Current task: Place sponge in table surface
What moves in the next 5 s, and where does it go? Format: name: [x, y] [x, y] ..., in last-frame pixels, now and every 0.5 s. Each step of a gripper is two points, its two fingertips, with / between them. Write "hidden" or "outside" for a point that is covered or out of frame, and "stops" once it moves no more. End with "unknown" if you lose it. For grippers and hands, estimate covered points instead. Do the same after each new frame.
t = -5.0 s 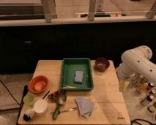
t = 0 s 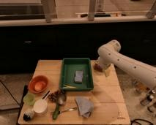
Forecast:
robot's right gripper: [107, 76]/[96, 64] [106, 76]/[95, 65] [106, 75]/[93, 65] [106, 74]/[92, 65] [106, 74]/[91, 66] [105, 74]/[91, 68] [105, 74]/[90, 69] [105, 74]/[89, 70] [105, 74]/[89, 72] [103, 74]/[88, 73] [103, 74]/[87, 74]

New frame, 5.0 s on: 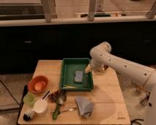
robot's right gripper: [103, 74]/[87, 74] [101, 74]/[86, 75] [100, 74]/[85, 76] [100, 75]/[84, 77] [99, 75]/[84, 78] [98, 75]/[83, 78] [98, 76]/[83, 79] [97, 76]/[82, 79] [97, 76]/[82, 79] stops

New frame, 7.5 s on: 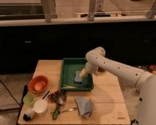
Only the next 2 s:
robot's right gripper: [96, 77]/[81, 79] [96, 77]/[81, 79] [96, 77]/[82, 79] [94, 75]/[79, 77] [89, 73]/[74, 75]

